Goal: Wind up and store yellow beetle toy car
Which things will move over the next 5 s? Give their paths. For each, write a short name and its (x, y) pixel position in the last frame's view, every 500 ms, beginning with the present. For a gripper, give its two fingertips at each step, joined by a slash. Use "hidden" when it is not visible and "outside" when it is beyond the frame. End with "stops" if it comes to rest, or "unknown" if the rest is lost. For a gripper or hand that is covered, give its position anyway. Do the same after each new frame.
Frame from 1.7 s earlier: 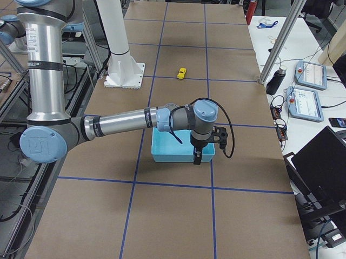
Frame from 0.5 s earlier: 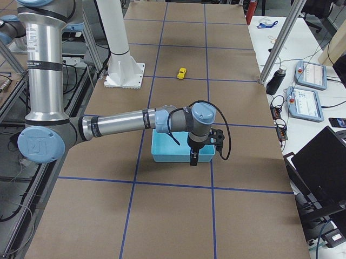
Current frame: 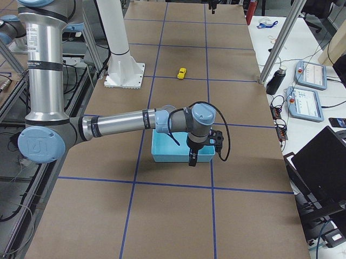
robot's left gripper: (212, 9)/(215, 13) (202, 23)/(207, 28) (191, 34)/(199, 39) (189, 38)/(196, 42) (188, 42)/(196, 46) (185, 47)/(194, 50) (180, 50)/(189, 53) (177, 53)/(187, 56) (177, 60)/(188, 63) (178, 65)/(189, 67) (179, 66)/(190, 69)
robot's right gripper: (192, 148)/(191, 165) (190, 149)/(189, 166) (188, 149)/(186, 166) (185, 147)/(182, 164) (183, 146)/(181, 163) (183, 146)/(180, 163) (182, 147)/(179, 164) (181, 148)/(178, 164) (179, 148)/(176, 164) stops

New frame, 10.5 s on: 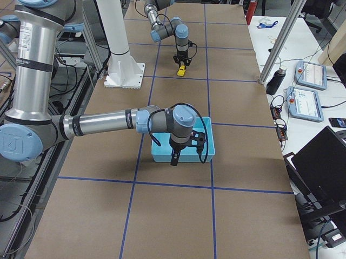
yellow beetle toy car: (182, 71) (183, 70) (183, 70) (184, 69) (184, 69) (185, 68) (185, 67) (186, 66) stops
robot's left gripper: (182, 67)/(187, 69) (183, 67)/(188, 68) (183, 66)/(188, 67) (184, 65)/(189, 67) (185, 65)/(189, 66) (185, 65)/(190, 66) (186, 64)/(190, 65) (186, 63)/(191, 64) stops

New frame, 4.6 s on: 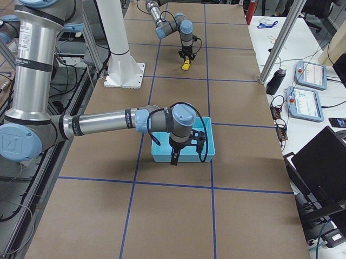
yellow beetle toy car: (187, 65) (187, 64) (187, 63) (187, 62) (188, 62) (183, 69) (178, 80) (171, 93) (163, 108) hidden hidden
robot's left gripper: (187, 62)/(191, 63) (187, 61)/(192, 62) (188, 60)/(192, 61) (188, 59)/(192, 60) (188, 58)/(192, 60) (188, 58)/(193, 60) (187, 56)/(196, 59) (187, 53)/(197, 56) (187, 52)/(197, 55) stops
robot's right gripper: (176, 146)/(173, 163) (176, 146)/(173, 163) (176, 146)/(173, 163) (176, 146)/(172, 162) (175, 146)/(172, 162) (175, 146)/(172, 162) (175, 146)/(172, 163) (174, 145)/(171, 162) (173, 145)/(170, 162) (173, 145)/(170, 161) (180, 135)/(178, 151)

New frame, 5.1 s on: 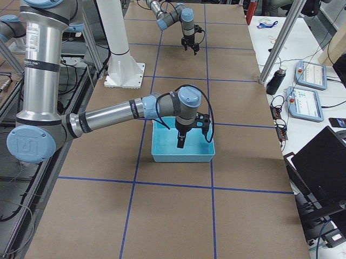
robot's left gripper: (188, 50)/(197, 54) (189, 50)/(197, 55) (191, 49)/(198, 54) (192, 50)/(198, 55) (190, 52)/(194, 58) (187, 54)/(192, 59) (186, 54)/(190, 59) (186, 54)/(189, 60) (185, 52)/(187, 58) (184, 49)/(186, 55) (184, 48)/(185, 55)
robot's right gripper: (182, 132)/(179, 148) (184, 113)/(181, 127) (185, 110)/(176, 122) (184, 111)/(170, 119) (184, 101)/(167, 105) (178, 101)/(162, 103) (175, 104)/(160, 105) (171, 105)/(156, 106) (168, 108)/(154, 107) (169, 113)/(155, 113) (167, 114)/(153, 113)

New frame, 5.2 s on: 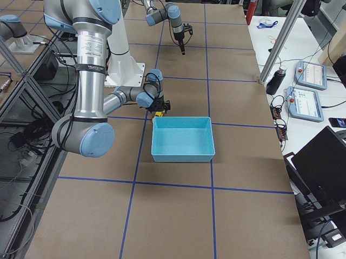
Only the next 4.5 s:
yellow beetle toy car: (158, 115) (158, 116) (157, 117) (158, 113) (161, 106) (164, 99) (169, 112) (174, 128) (179, 143) (178, 150)
robot's right gripper: (166, 114)/(152, 113) (164, 115)/(151, 115) (162, 117)/(153, 117) (161, 115)/(154, 114) (163, 108)/(156, 107) (169, 97)/(162, 96) (179, 98)/(172, 98) (182, 115)/(174, 117) (182, 137)/(174, 139) (182, 153)/(175, 156)

